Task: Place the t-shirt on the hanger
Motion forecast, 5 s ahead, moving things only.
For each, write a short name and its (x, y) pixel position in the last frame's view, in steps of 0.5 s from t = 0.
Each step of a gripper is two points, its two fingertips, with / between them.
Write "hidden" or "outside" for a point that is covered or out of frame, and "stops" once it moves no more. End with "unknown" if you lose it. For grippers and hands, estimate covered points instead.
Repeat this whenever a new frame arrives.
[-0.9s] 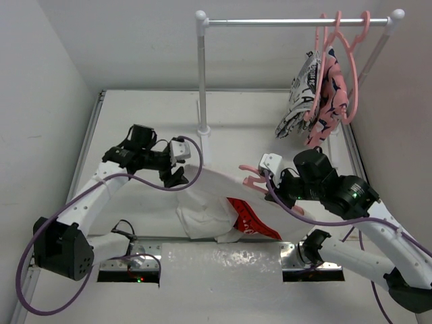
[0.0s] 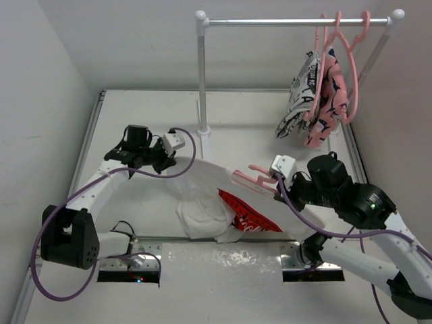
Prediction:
white t-shirt with red logo: (238, 202) (238, 200) (240, 188) (253, 157) (268, 122) (271, 114) (269, 110) stops
pink plastic hanger: (265, 188) (263, 178) (266, 152) (276, 94) (295, 48) (296, 42) (295, 46) stops
robot's left gripper: (174, 161)/(175, 162) (172, 161)/(176, 168) (152, 147)/(164, 155) (141, 148)/(154, 155) (138, 147)/(152, 154) (138, 152)/(151, 159) (137, 157)/(150, 163) (138, 157)/(151, 163) (139, 157)/(152, 164) (140, 160)/(152, 166) (137, 166)/(150, 172)
robot's right gripper: (275, 195)/(276, 194) (274, 192)/(274, 191) (272, 172)/(273, 172) (279, 115)/(280, 115) (296, 70)/(297, 70) (294, 59)/(296, 59) (290, 66)/(291, 66) (287, 72)/(296, 73) (278, 81)/(306, 78) (270, 127)/(293, 116) (270, 203)/(292, 201)

